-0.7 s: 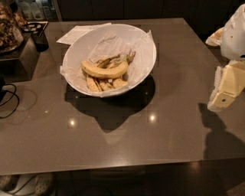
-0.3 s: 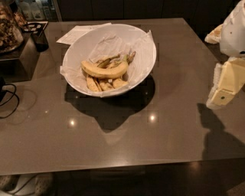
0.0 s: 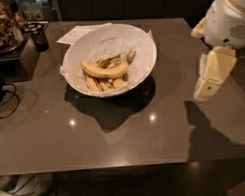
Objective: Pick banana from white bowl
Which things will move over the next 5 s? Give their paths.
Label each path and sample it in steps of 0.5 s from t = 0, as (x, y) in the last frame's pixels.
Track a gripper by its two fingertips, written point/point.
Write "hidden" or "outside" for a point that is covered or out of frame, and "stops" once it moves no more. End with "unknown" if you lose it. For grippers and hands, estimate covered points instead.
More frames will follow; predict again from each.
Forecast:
robot gripper: (201, 97)/(194, 34) (182, 91)/(174, 29) (163, 85)/(155, 24) (150, 77)/(143, 19) (135, 72)/(131, 17) (123, 70)/(121, 20) (116, 71)/(115, 28) (110, 72)/(110, 37) (107, 77)/(108, 45) (108, 82)/(109, 54) (108, 82)/(109, 63)

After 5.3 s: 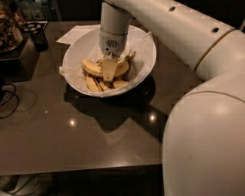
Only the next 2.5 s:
yellow banana: (105, 69) (107, 68) (111, 69) (115, 70) (120, 71) (126, 72)
robot gripper: (108, 80)/(109, 67) (109, 80)/(110, 67) (114, 82)/(114, 69) (117, 84)/(118, 71) (121, 86)/(122, 72) (126, 88)/(127, 74)

